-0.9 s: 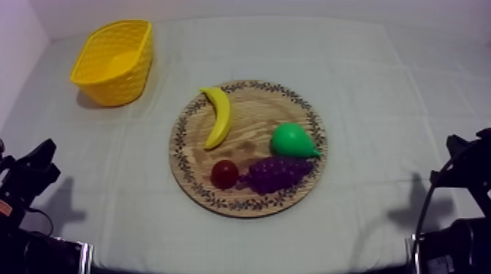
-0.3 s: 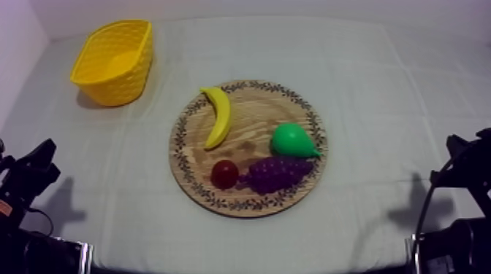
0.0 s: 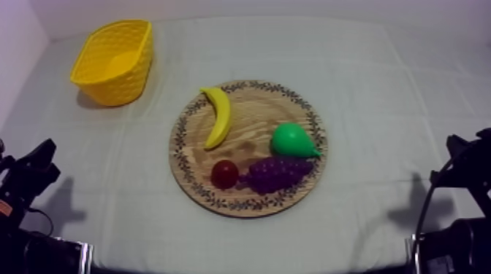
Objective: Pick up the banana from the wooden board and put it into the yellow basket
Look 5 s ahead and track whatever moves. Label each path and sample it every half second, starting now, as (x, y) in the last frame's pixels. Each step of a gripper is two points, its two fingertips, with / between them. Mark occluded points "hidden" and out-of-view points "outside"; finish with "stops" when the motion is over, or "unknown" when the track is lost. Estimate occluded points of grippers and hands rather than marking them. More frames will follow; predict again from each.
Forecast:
robot's left gripper: (53, 144)/(53, 144) (54, 146)/(54, 146) (54, 146)/(54, 146) (40, 116)/(40, 116) (75, 53)/(75, 53) (151, 76)/(151, 76) (167, 80)/(168, 79) (175, 90)/(184, 90) (170, 97)/(205, 96) (192, 113)/(225, 112) (215, 113)/(242, 113)

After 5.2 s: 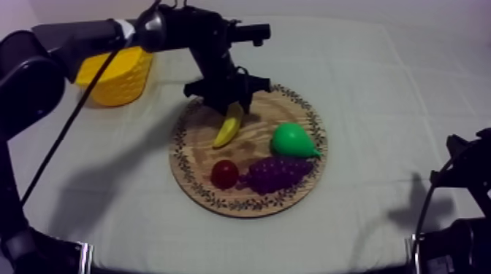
yellow banana: (231, 118) (219, 106) (177, 54) (128, 51) (93, 51) (112, 62) (124, 66) stops
robot's left gripper: (224, 112)/(248, 112) (221, 110)/(238, 111) (177, 44)/(196, 44) (92, 32)/(108, 28) (95, 48)/(110, 45) (115, 57)/(130, 54) (121, 52)/(140, 48) (122, 48)/(124, 47) (94, 63)/(94, 63) (57, 136)/(58, 136) (55, 151)/(55, 151)

